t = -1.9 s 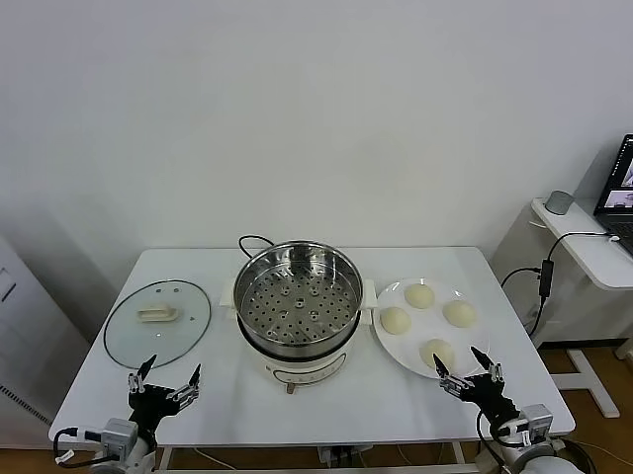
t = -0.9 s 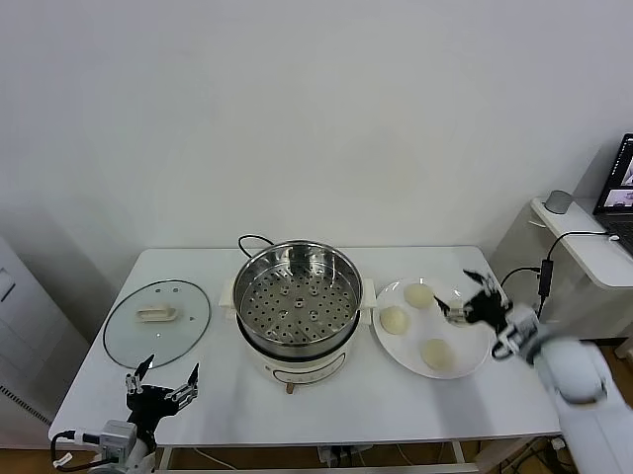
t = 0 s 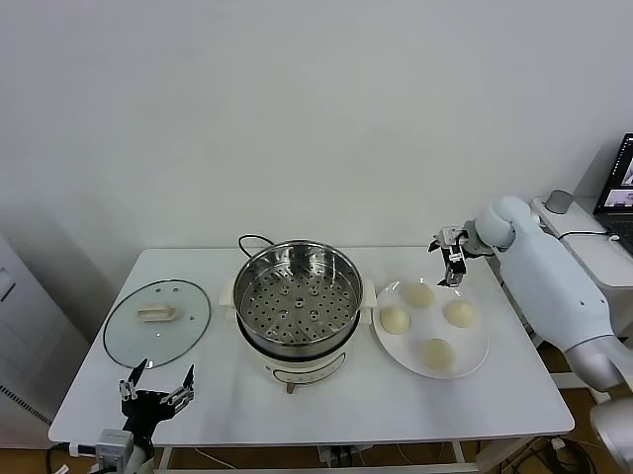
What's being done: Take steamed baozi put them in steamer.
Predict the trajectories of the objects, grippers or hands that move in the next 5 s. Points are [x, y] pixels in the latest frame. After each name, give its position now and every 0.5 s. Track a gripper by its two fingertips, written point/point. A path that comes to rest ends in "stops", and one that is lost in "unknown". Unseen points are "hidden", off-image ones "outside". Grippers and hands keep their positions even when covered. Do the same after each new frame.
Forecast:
white steamed bun: [419, 295] [419, 295] [419, 295] [419, 295] [419, 295] [421, 293] [411, 274] [368, 240] [317, 233] [298, 252] [296, 265]
robot's right gripper: [434, 254]/[440, 286] [426, 270]/[432, 300] [425, 280]/[430, 310] [422, 282]/[427, 311] [420, 284]/[424, 313] [423, 290]/[426, 307] [422, 268]/[425, 284] [362, 224]/[370, 241] [303, 228]/[320, 241] [290, 251]/[310, 258] [290, 265]/[309, 271]

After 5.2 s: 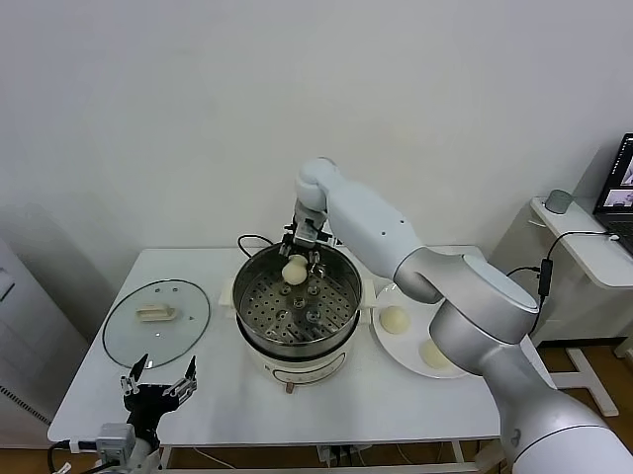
robot's right gripper: [287, 269]/[306, 275] [281, 265]/[313, 276] [285, 247]/[320, 261] [333, 212]/[364, 238] [399, 234]/[412, 266] [405, 274]/[412, 306] [404, 296]/[410, 326] [396, 304]/[401, 334] [394, 308]/[400, 338] [394, 311]/[399, 337] [399, 312]/[402, 324]

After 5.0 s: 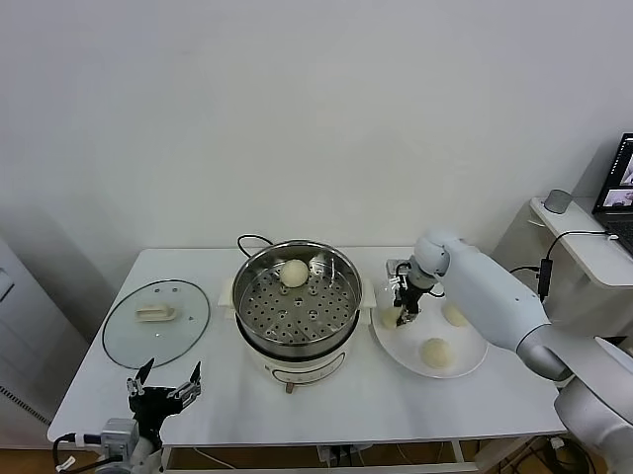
white steamed bun: [395, 317] [400, 283] [371, 252] [326, 263] [278, 285] [266, 302] stops
robot's left gripper: [154, 363]/[198, 364] [151, 363]/[195, 365] [147, 366]/[192, 368] [145, 363]/[190, 365] [148, 361]/[193, 362] [151, 360]/[196, 362] [152, 360]/[197, 362] [153, 361]/[198, 363] [152, 368]/[196, 369] [156, 373]/[200, 375] [157, 376]/[200, 378]
robot's right gripper: [399, 312]/[402, 324] [408, 281]/[410, 294] [375, 244]/[376, 256] [322, 257]/[323, 269] [281, 284]/[282, 297] [270, 297]/[271, 313] [269, 282]/[270, 314] [320, 247]/[324, 280] [411, 248]/[420, 281] [438, 294]/[449, 327] [441, 320]/[453, 353]

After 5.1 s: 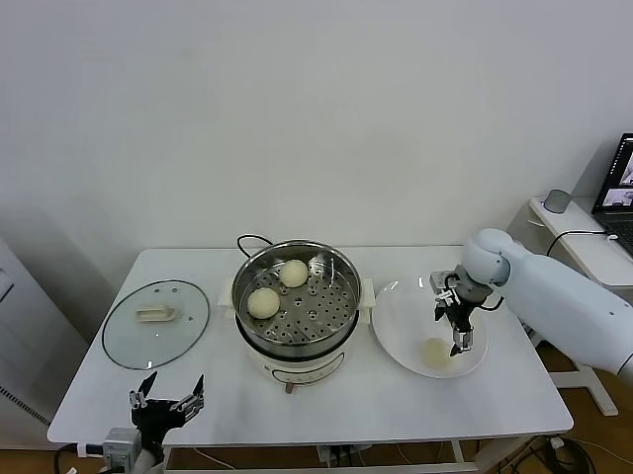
white steamed bun: [436, 354] [436, 354] [436, 354] [437, 353] [438, 348] [419, 293] [361, 262] [318, 285] [304, 318] [300, 330] [297, 330]
robot's left gripper: [157, 376]/[201, 378] [157, 378]/[201, 379] [157, 377]/[201, 379] [158, 377]/[201, 378] [158, 375]/[201, 377] [152, 368]/[196, 370] [149, 362]/[194, 364] stops
robot's right gripper: [441, 323]/[453, 357] [435, 337]/[448, 370] [433, 340]/[445, 372] [435, 345]/[443, 368] [439, 346]/[443, 359] [425, 288]/[429, 301] [348, 254]/[358, 266] [308, 287]/[324, 290] [295, 330]/[311, 328] [290, 341]/[309, 337] [281, 326]/[321, 322]

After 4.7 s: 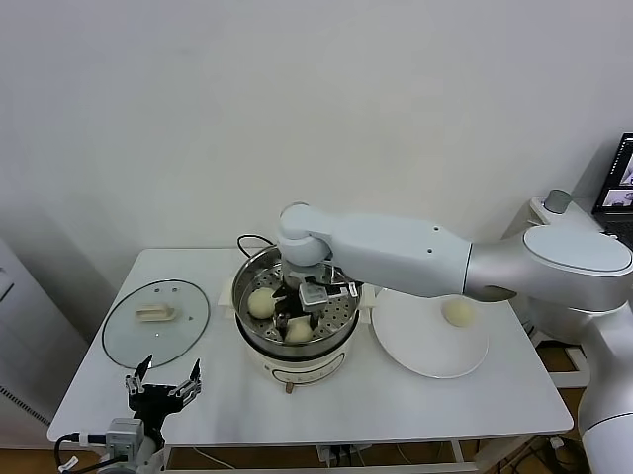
white steamed bun: [459, 313] [459, 313] [459, 313] [459, 313] [459, 313] [459, 313] [459, 313] [459, 313] [458, 313] [443, 285] [418, 268]
robot's left gripper: [152, 360]/[196, 362] [154, 360]/[198, 363] [157, 356]/[201, 359] [165, 362]/[208, 363] [165, 366]/[209, 368] [164, 368]/[208, 370] [164, 369]/[207, 370] [164, 369]/[207, 370] [165, 369]/[208, 370] [165, 366]/[209, 368] [165, 361]/[209, 363]
robot's right gripper: [286, 339]/[314, 334] [285, 308]/[326, 308] [366, 234]/[393, 264] [444, 246]/[458, 280] [460, 281]/[474, 311] [463, 290]/[475, 321] [457, 295]/[469, 325] [456, 301]/[466, 331] [458, 304]/[465, 326] [455, 289]/[458, 306] [406, 250]/[408, 267]

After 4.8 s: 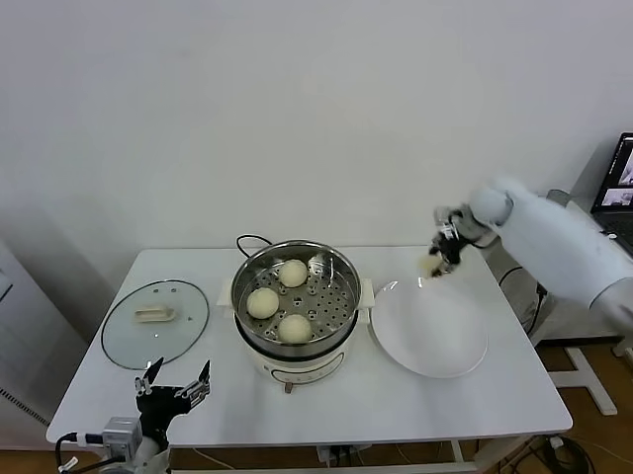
white steamed bun: [431, 265] [397, 273] [363, 282] [329, 290] [331, 294] stops
robot's left gripper: [163, 362]/[207, 364] [164, 359]/[208, 360] [166, 357]/[209, 358] [168, 358]/[211, 359] [168, 357]/[211, 359] [158, 352]/[203, 353] [155, 339]/[201, 339] [143, 320]/[191, 320] [117, 302]/[160, 315] [126, 283]/[144, 308] [138, 293]/[148, 318]
robot's right gripper: [430, 259]/[433, 276] [375, 255]/[376, 273] [341, 275]/[342, 293] [335, 285]/[336, 302] [337, 277]/[337, 307] [340, 242]/[336, 275] [348, 191]/[331, 223] [412, 198]/[381, 210] [457, 277]/[426, 275] [466, 307]/[434, 302] [467, 316]/[435, 310]

